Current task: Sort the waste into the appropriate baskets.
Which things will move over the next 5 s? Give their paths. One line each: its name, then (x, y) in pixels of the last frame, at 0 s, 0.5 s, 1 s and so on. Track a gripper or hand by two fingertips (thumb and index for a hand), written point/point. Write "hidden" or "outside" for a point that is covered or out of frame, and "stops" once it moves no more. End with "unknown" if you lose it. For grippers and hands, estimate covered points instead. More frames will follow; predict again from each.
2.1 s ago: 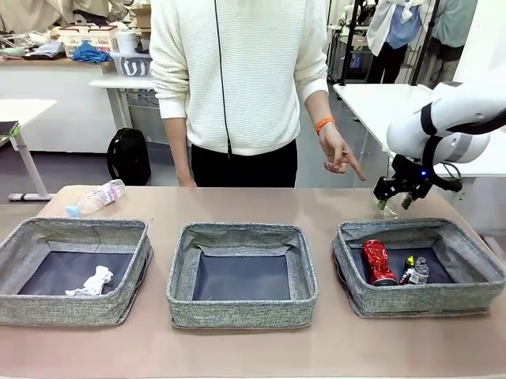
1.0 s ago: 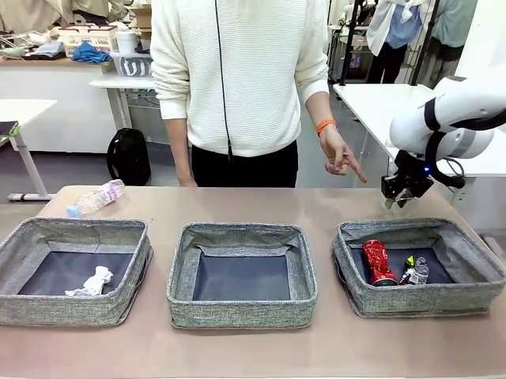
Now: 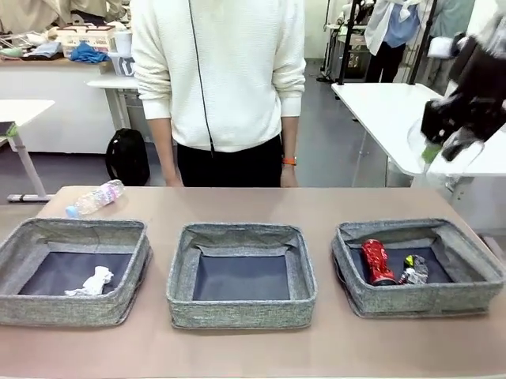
clear plastic cup: (444, 150) (445, 135) (402, 114) (329, 89) (256, 65) (255, 59) (254, 55) (256, 54) (256, 54) (256, 54) (251, 110)
hand on the left: (183, 191)/(177, 202) (180, 192)/(174, 203) (182, 192)/(176, 203) (187, 193)/(181, 204) (192, 194)/(187, 205) stops
hand on the right: (283, 197)/(289, 207) (281, 197)/(287, 207) (281, 196)/(287, 207) (283, 196)/(287, 207) (285, 195)/(288, 208) (287, 195)/(290, 208) (287, 195)/(290, 207) (281, 182)/(284, 192) (258, 164)/(267, 179) (234, 165)/(254, 191) (233, 166)/(255, 192)
robot's right gripper: (446, 160)/(428, 159) (450, 153)/(432, 152) (405, 80)/(378, 79) (290, 66)/(258, 65) (273, 72)/(241, 72) (271, 64)/(238, 64) stops

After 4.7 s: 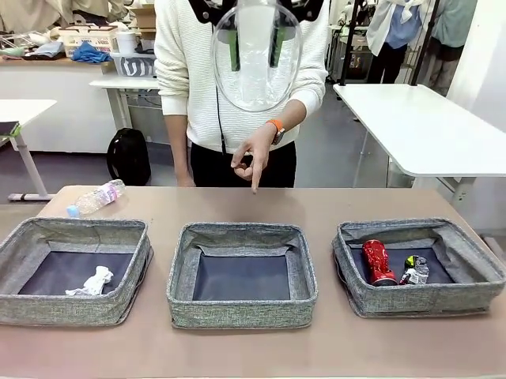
clear plastic cup: (256, 54) (248, 147) (240, 239) (239, 240) (239, 240) (239, 241) (230, 252) (250, 254) (259, 254) stops
hand on the left: (195, 193)/(189, 203) (195, 193)/(189, 203) (195, 193)/(189, 203) (195, 193)/(189, 203) (195, 193)/(189, 203) (195, 193)/(189, 203) (194, 193)/(188, 203) (191, 193)/(185, 204) (182, 193)/(176, 203) (180, 192)/(174, 203) (184, 192)/(178, 203)
hand on the right: (233, 166)/(255, 193) (233, 166)/(255, 192) (232, 166)/(255, 192) (232, 166)/(254, 192) (232, 166)/(254, 191) (232, 166)/(254, 191) (231, 166)/(252, 191) (240, 162)/(252, 186) (274, 190)/(281, 202) (279, 195)/(284, 206) (278, 194)/(283, 206)
robot's right gripper: (273, 64)/(240, 64) (260, 83)/(228, 84) (251, 235)/(228, 238) (274, 253)/(254, 250) (253, 246)/(237, 235) (252, 250)/(226, 226) (258, 251)/(229, 220) (265, 243)/(231, 205) (309, 218)/(273, 166) (448, 142)/(462, 66) (454, 153)/(468, 79)

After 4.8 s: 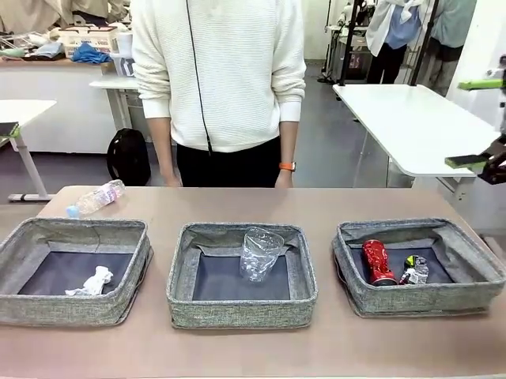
hand on the left: (180, 192)/(175, 203) (190, 192)/(184, 202) (197, 189)/(191, 197) (181, 175)/(167, 184) (156, 163)/(128, 175) stops
hand on the right: (276, 193)/(281, 206) (281, 194)/(286, 207) (284, 195)/(289, 207) (284, 196)/(287, 208) (282, 196)/(286, 209) (284, 196)/(288, 208) stops
robot's left gripper: outside/(16, 126) outside/(15, 126) outside/(15, 126) outside/(15, 126) outside/(15, 126) outside/(28, 164) (29, 173)/(21, 169) (36, 159)/(19, 144) (52, 169)/(36, 157) (81, 183)/(68, 174) (98, 194)/(86, 185)
robot's right gripper: (450, 160)/(462, 89) (456, 150)/(471, 75) stops

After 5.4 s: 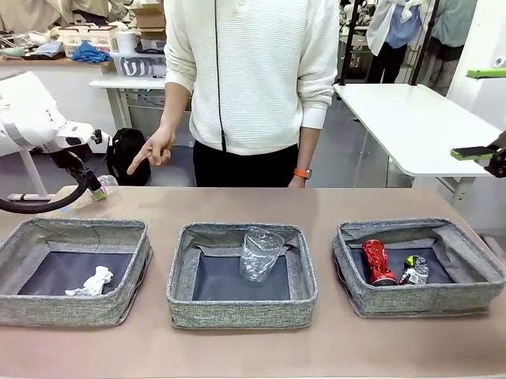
plastic bottle with blue cap: (89, 193) (93, 199) (93, 200) (93, 202) (88, 194) (60, 158) (27, 163) (41, 162) (104, 127) (178, 79) (200, 65)
hand on the left: (158, 164)/(129, 174) (159, 164)/(131, 174) (160, 164)/(131, 174) (160, 163)/(131, 174) (160, 163)/(137, 172) (169, 170)/(166, 178) (183, 192)/(177, 202) (176, 191)/(170, 202) (179, 192)/(174, 203) (186, 193)/(180, 203) (189, 192)/(184, 203)
hand on the right: (287, 196)/(291, 208) (287, 196)/(291, 208) (287, 196)/(291, 208) (287, 196)/(291, 208) (286, 195)/(290, 207) (280, 194)/(285, 206) (272, 192)/(277, 204) (271, 191)/(276, 202) (274, 192)/(279, 203) (279, 193)/(284, 204) (281, 193)/(286, 205)
robot's left gripper: (100, 198)/(87, 187) (105, 203)/(92, 193) (102, 203)/(96, 198) (102, 205)/(96, 201) (99, 204)/(93, 202) (66, 144)/(57, 146) (39, 168)/(29, 171) (49, 167)/(38, 171) (131, 122)/(113, 127) (215, 72)/(194, 77) (246, 47)/(224, 54)

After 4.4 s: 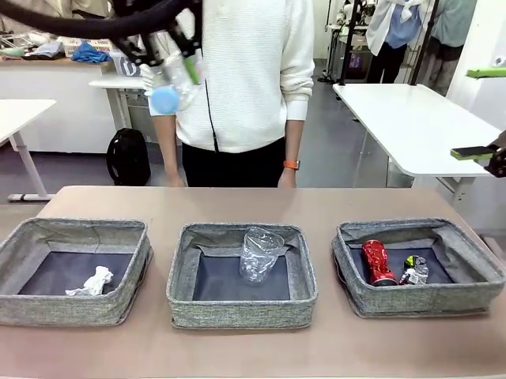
plastic bottle with blue cap: (174, 82) (195, 68) (217, 54) (225, 48) (225, 48) (225, 48) (225, 48) (225, 48) (229, 106) (235, 219) (236, 224)
hand on the left: (185, 193)/(179, 203) (189, 192)/(183, 203) (192, 192)/(187, 202) (194, 192)/(189, 202) (202, 180)/(202, 187) (227, 169)/(221, 180) (239, 170)/(222, 187) stops
robot's left gripper: (202, 79)/(181, 85) (245, 46)/(224, 53) (246, 48)/(224, 55) (246, 48)/(224, 55) (246, 48)/(224, 55) (245, 48)/(224, 55) (245, 48)/(224, 55) (245, 48)/(224, 55) (246, 110)/(227, 114) (249, 210)/(233, 212) (257, 211)/(230, 214)

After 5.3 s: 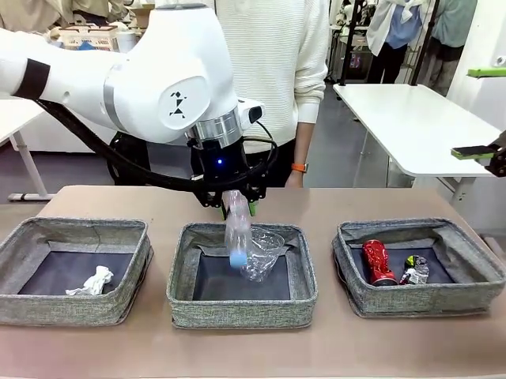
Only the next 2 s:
clear plastic cup: (260, 254) (272, 264) (277, 268) stops
plastic bottle with blue cap: (237, 227) (217, 264) (220, 278) (218, 278) (211, 278)
hand on the left: (240, 169)/(220, 186) (238, 169)/(219, 186) (221, 178)/(210, 190) (192, 189)/(186, 199) (179, 192)/(173, 203)
hand on the right: (285, 193)/(289, 205) (284, 193)/(288, 205) (279, 193)/(284, 205) (273, 192)/(278, 204) (271, 192)/(276, 204)
robot's left gripper: (257, 211)/(226, 215) (262, 206)/(220, 212) (268, 196)/(225, 204) (181, 96)/(157, 133) (14, 89)/(25, 143)

